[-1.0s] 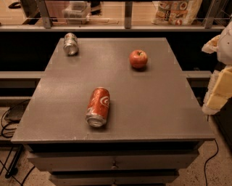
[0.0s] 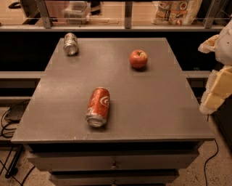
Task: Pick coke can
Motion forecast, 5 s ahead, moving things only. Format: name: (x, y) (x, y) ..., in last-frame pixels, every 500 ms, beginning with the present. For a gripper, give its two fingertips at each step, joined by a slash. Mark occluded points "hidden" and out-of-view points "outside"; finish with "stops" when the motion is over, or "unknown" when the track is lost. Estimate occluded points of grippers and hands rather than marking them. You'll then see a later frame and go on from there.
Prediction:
red coke can: (98, 107) (98, 107) (98, 107) (98, 107) (98, 107) (98, 107) (98, 107) (98, 107) (98, 107) (98, 104) (100, 96)
robot gripper: (199, 49)/(204, 110) (180, 50)/(188, 111) (161, 50)/(169, 110) (145, 53)/(150, 111) (127, 62)/(128, 116) (116, 69)/(114, 119) (109, 77)/(104, 122) (105, 84)/(99, 126) (101, 89)/(96, 127) (104, 87)/(95, 120) (106, 77)/(99, 111)

